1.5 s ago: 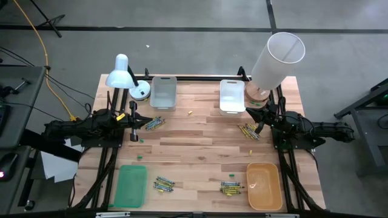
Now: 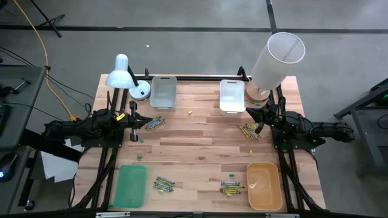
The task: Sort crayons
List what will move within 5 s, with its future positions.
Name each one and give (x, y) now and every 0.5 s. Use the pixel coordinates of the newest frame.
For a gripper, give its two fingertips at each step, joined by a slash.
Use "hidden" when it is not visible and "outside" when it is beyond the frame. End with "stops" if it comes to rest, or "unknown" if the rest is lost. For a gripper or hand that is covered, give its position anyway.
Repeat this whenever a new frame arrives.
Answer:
yellow crayon: (244, 131) (244, 131) (244, 131) hidden hidden hidden (244, 131) (242, 132) hidden (205, 122) (183, 116)
robot's right gripper: (246, 109)/(246, 109) (251, 102)/(251, 102) (238, 126)/(240, 124) (239, 134)/(244, 131) (242, 134)/(247, 132) (240, 133)/(245, 131) (241, 136)/(246, 134) (241, 135)/(242, 134) (215, 130)/(216, 130) (209, 122)/(209, 122) (180, 117)/(180, 117)

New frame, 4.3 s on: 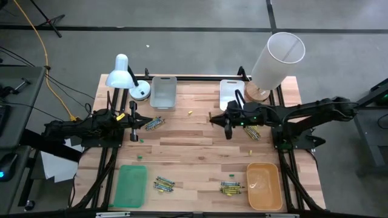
yellow crayon: (211, 119) (197, 127) (163, 100) (164, 101) (164, 102) (167, 102) (169, 101) stops
robot's right gripper: (210, 120)/(210, 120) (196, 126)/(196, 126) (164, 100)/(164, 100) (165, 98)/(167, 96) (176, 106)/(179, 100) (219, 130)/(223, 125) (227, 137)/(231, 132) stops

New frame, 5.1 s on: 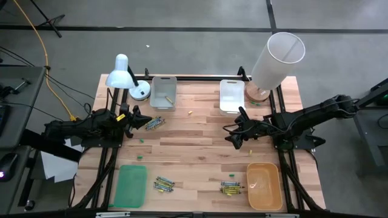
green crayon: (153, 122) (153, 122) (153, 122) (153, 122) hidden hidden (153, 122) (153, 123) (164, 112) (173, 104) (175, 104)
robot's left gripper: (152, 119)/(152, 119) (152, 119)/(152, 119) (152, 119)/(152, 119) (158, 123)/(158, 123) (153, 136)/(154, 136) (159, 128)/(163, 133) (158, 124)/(162, 129) (158, 127)/(162, 130) (164, 133)/(164, 133) (171, 103)/(171, 103) (179, 103)/(179, 103)
robot's right gripper: (225, 138)/(229, 134) (225, 138)/(229, 134) (227, 140)/(229, 138) (228, 138)/(228, 137) (228, 138)/(228, 137) (228, 138)/(228, 137) (228, 138)/(228, 137) (228, 138)/(228, 137) (228, 138)/(228, 137) (221, 136)/(221, 136) (220, 135)/(220, 134)

